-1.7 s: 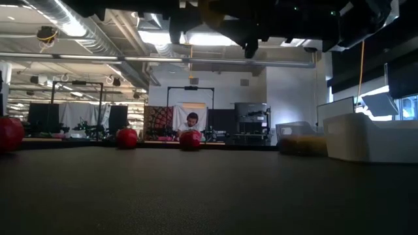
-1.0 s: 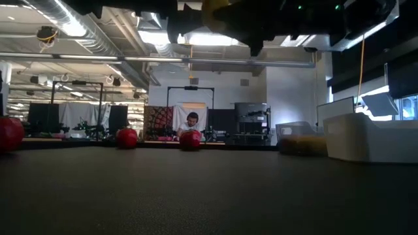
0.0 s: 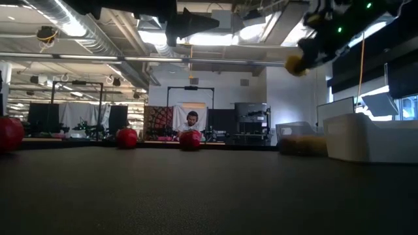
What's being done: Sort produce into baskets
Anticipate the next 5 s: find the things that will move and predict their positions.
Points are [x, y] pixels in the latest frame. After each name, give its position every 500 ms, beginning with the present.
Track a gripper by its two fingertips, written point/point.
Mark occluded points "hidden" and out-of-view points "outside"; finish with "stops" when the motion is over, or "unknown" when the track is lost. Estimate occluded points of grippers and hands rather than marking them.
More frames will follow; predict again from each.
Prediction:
yellow lemon: [297, 65] [309, 96] [318, 119] [318, 134] [315, 140] stops
left gripper: [219, 23]/[223, 0] [218, 28]/[224, 3] [218, 31]/[225, 6] [217, 32]/[225, 7] [217, 32]/[225, 7] [215, 34]/[221, 11] [182, 45]/[185, 26] [141, 55]/[140, 49] [116, 73]/[109, 70] [98, 86]/[93, 85] [60, 97]/[47, 100]
right gripper: [294, 71]/[300, 60] [308, 103]/[310, 90] [319, 127]/[318, 114] [325, 138]/[315, 127] [326, 126]/[314, 125] [311, 103]/[301, 104] [284, 83]/[277, 79] [266, 98]/[262, 94] [261, 106]/[258, 102] stops

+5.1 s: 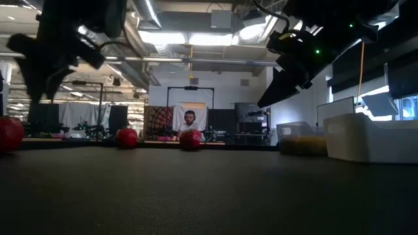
red tomato: [6, 134] [6, 134] [6, 134] [18, 133] [37, 131] [57, 129] [152, 133] [248, 137] [319, 140] [352, 139] [386, 139]
left gripper: [51, 100]/[35, 103] [36, 103]/[9, 107] [22, 116]/[3, 116] [25, 122]/[11, 120] [39, 125]/[29, 121] [52, 128]/[47, 123] [96, 125]/[94, 120] [140, 121]/[141, 118] [168, 120]/[171, 117] [172, 120]/[176, 117] [177, 120]/[181, 118]
right gripper: [260, 108]/[257, 104] [261, 108]/[258, 104] [261, 108]/[258, 104] [261, 108]/[258, 104] [261, 108]/[258, 104] [261, 108]/[258, 104] [265, 111]/[263, 108] [269, 115]/[267, 111] [289, 114]/[283, 111] [332, 109]/[317, 106] [376, 103]/[351, 101]

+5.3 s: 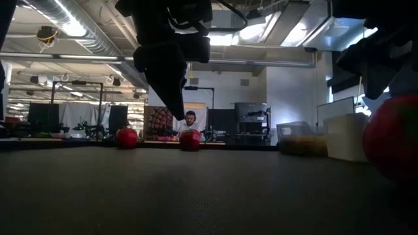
red tomato: [406, 139] [382, 140] [358, 141] [334, 142] [296, 138] [333, 139] [386, 141] [417, 144] hidden hidden hidden
left gripper: [180, 120]/[184, 118] [180, 120]/[184, 118] [180, 120]/[185, 118] [180, 120]/[185, 118] [191, 115]/[196, 111] [191, 110]/[196, 107] [185, 110]/[190, 107] stops
right gripper: [402, 99]/[371, 99] [403, 112]/[367, 110] [405, 125]/[362, 122] [406, 138]/[358, 134] [364, 108]/[332, 106] [316, 89]/[305, 83] [317, 95]/[310, 89] [360, 114]/[354, 109] [417, 140]/[417, 135] [417, 137]/[417, 130] [417, 136]/[417, 128]

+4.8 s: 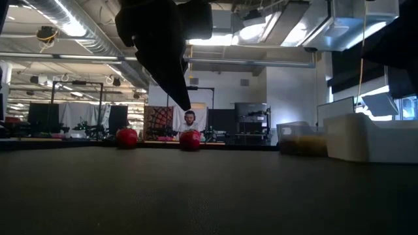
left gripper: [185, 111]/[190, 108] [185, 111]/[190, 108] [185, 111]/[190, 108] [185, 111]/[191, 108] [185, 111]/[191, 108] [185, 111]/[191, 108] [185, 111]/[191, 108] [185, 111]/[191, 108] [185, 111]/[191, 108] [185, 111]/[191, 108] [177, 102]/[181, 100]
right gripper: [417, 136]/[417, 128] [417, 136]/[417, 128] [417, 141]/[416, 135] [417, 150]/[415, 148] [417, 129]/[413, 126] [417, 55]/[402, 49] outside outside outside outside outside

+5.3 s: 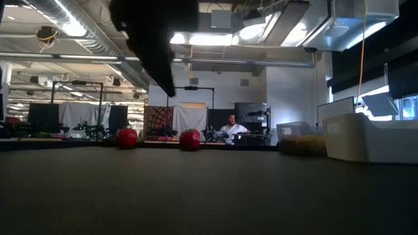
left gripper: [171, 97]/[175, 95] [106, 59]/[109, 56] [47, 38]/[52, 35] [69, 39]/[74, 37] [58, 34]/[63, 32] outside outside outside outside outside outside
right gripper: outside [366, 47]/[340, 44] [345, 42]/[326, 40] [319, 54]/[310, 48] [320, 54]/[310, 48] [320, 53]/[309, 47] [319, 53]/[308, 46] [318, 53]/[307, 45] [314, 51]/[304, 43] stops

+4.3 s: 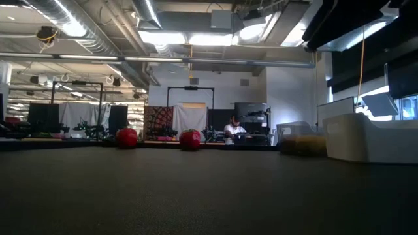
white garlic bulb: hidden hidden hidden hidden hidden [26, 55] [137, 50] [192, 44] [218, 35] [223, 35] [224, 38]
left gripper: outside outside outside outside outside [7, 29]/[13, 22] [118, 33]/[124, 27] [174, 33]/[179, 28] [199, 26]/[203, 20] [203, 24]/[208, 19] [200, 27]/[208, 20]
right gripper: [310, 50]/[302, 40] [313, 51]/[304, 42] [316, 52]/[305, 44] [316, 52]/[304, 43] [317, 52]/[304, 43] [313, 46]/[301, 42] [261, 31]/[259, 27] [212, 15]/[210, 9] [207, 21]/[201, 11] [206, 23]/[203, 14] [209, 25]/[205, 17]

